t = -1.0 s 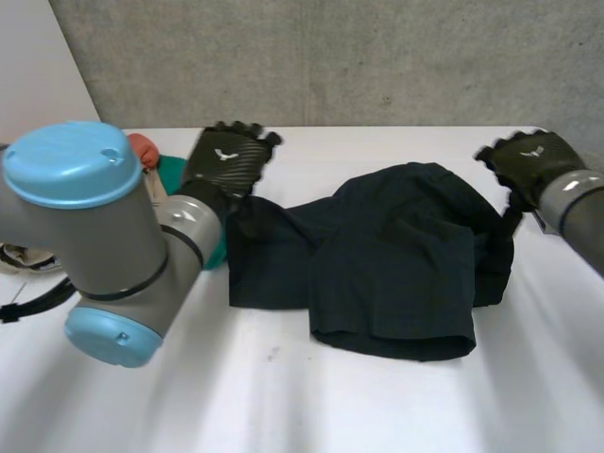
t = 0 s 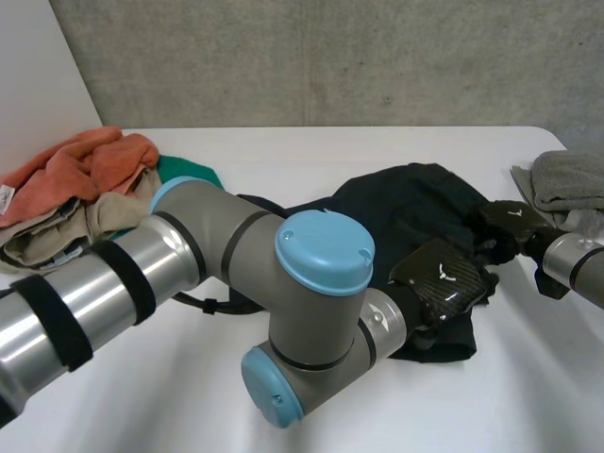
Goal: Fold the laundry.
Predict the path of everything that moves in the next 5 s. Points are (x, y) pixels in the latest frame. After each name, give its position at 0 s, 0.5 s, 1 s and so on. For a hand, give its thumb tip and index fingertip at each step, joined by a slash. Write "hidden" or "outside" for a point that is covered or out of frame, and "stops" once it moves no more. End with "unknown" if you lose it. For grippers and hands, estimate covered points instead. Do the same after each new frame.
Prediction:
dark navy shorts: (379, 259) (347, 212) (343, 234) (345, 244) (345, 244) (337, 197) (326, 137) (315, 78) (319, 214) (327, 267) (329, 276)
left robot hand: (475, 302)/(496, 278) (299, 135)/(309, 119) (207, 183)/(220, 168) (188, 220)/(212, 147) (223, 280)/(245, 222) outside outside outside (179, 111)/(179, 91) (191, 143)/(201, 79) (252, 289)/(277, 210)
right robot hand: (481, 257)/(470, 228) (479, 189)/(465, 168) (439, 237)/(408, 200) (459, 223)/(420, 140) (442, 238)/(418, 187) (445, 189)/(425, 153) (455, 120)/(438, 90) (466, 51)/(450, 27) (424, 103)/(413, 80) (429, 166)/(417, 108) (454, 266)/(429, 199)

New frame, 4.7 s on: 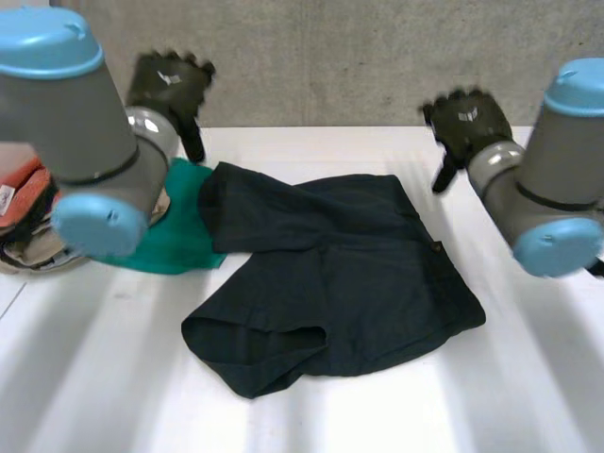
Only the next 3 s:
dark navy shorts: (329, 276) (329, 276) (326, 279) (320, 278) (316, 276) (322, 287) (332, 307)
left robot hand: (197, 160)/(211, 74) (289, 376)/(321, 302) (243, 387)/(267, 326) (226, 392)/(249, 345) (226, 398)/(251, 361) (215, 394)/(241, 362) (198, 396)/(226, 368)
right robot hand: (437, 190)/(424, 113) (465, 317)/(433, 256) (457, 341)/(430, 295) (455, 322)/(434, 287) (458, 302)/(441, 275) (468, 328)/(446, 303) (479, 379)/(449, 353)

